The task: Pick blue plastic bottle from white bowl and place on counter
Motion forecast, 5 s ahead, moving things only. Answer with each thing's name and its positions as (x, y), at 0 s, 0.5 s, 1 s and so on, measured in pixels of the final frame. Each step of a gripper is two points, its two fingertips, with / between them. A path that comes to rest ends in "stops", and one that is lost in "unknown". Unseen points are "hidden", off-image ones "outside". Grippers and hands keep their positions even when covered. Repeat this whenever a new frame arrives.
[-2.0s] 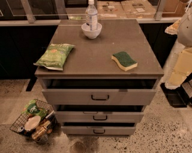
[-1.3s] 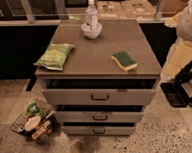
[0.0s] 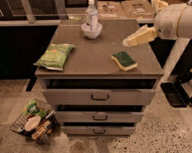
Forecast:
robot gripper with yellow fingers: (124, 43)/(153, 1) (124, 38)/(156, 0) (122, 35)/(155, 0) (111, 26)/(141, 0) (99, 16)/(127, 0) (94, 16)/(123, 0) (89, 16)/(120, 0) (85, 16)/(114, 2) (83, 15)/(110, 4) (81, 15)/(109, 6) (79, 17)/(106, 9)

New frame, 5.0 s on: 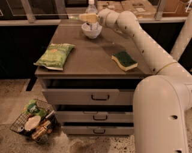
clear plastic bottle with blue and white label: (92, 18) (92, 18) (91, 18) (91, 17) (90, 14) (89, 12) (88, 7) (89, 12) (89, 16) (89, 24) (90, 32)
robot gripper with yellow fingers: (79, 17)/(106, 9) (82, 15)/(96, 9) (84, 14)/(92, 10) (83, 12)/(92, 8) (82, 8)/(91, 5) (80, 5)/(90, 1) (79, 0)/(90, 0) (78, 4)/(90, 0) (78, 7)/(91, 1) (79, 17)/(92, 9) (80, 27)/(93, 18)

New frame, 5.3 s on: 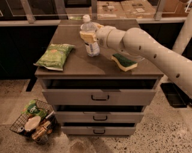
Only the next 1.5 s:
robot gripper with yellow fingers: (80, 33)/(93, 24) (79, 34)/(92, 24) (74, 39)/(95, 23) (71, 43)/(99, 22)

